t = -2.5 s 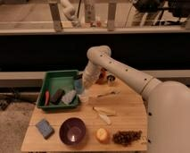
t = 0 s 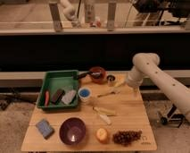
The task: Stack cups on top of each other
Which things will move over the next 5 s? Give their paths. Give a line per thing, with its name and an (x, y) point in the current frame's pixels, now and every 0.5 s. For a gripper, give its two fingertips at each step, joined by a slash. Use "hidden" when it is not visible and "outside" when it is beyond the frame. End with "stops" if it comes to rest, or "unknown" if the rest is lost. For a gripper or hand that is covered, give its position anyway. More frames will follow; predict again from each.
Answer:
robot's right gripper: (131, 93)/(113, 87) (145, 96)/(130, 90) (145, 92)/(126, 83) (132, 85)/(117, 74) (127, 89)/(113, 79) (127, 86)/(113, 76) (126, 85)/(112, 75) (126, 85)/(112, 76) (126, 86)/(111, 77) (122, 86)/(113, 81) (116, 83)/(115, 83)

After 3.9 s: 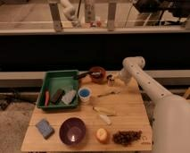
small metal cup: (111, 80) (109, 80) (108, 80) (106, 79) (105, 79) (104, 79) (102, 78) (101, 78) (97, 78) (94, 78) (90, 79)
robot's right gripper: (126, 86)/(111, 77) (123, 86)/(112, 80) (117, 84)/(114, 82) (117, 83)/(116, 82) (118, 79)/(117, 78) (116, 77)/(115, 77) (111, 77)/(110, 76) (107, 77)/(106, 76) (103, 77)/(101, 77) (99, 77)/(98, 77) (97, 78)/(96, 78)

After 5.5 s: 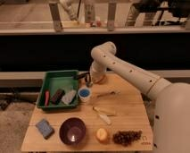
small metal cup: (88, 80) (87, 82) (86, 82) (85, 83) (84, 84) (85, 92) (85, 94) stops
robot's right gripper: (95, 79)/(94, 79) (93, 80)/(92, 80) (92, 80)/(91, 80) (92, 81)/(90, 82) (96, 80)/(83, 85) (97, 80)/(81, 86) (99, 79)/(82, 84) stops

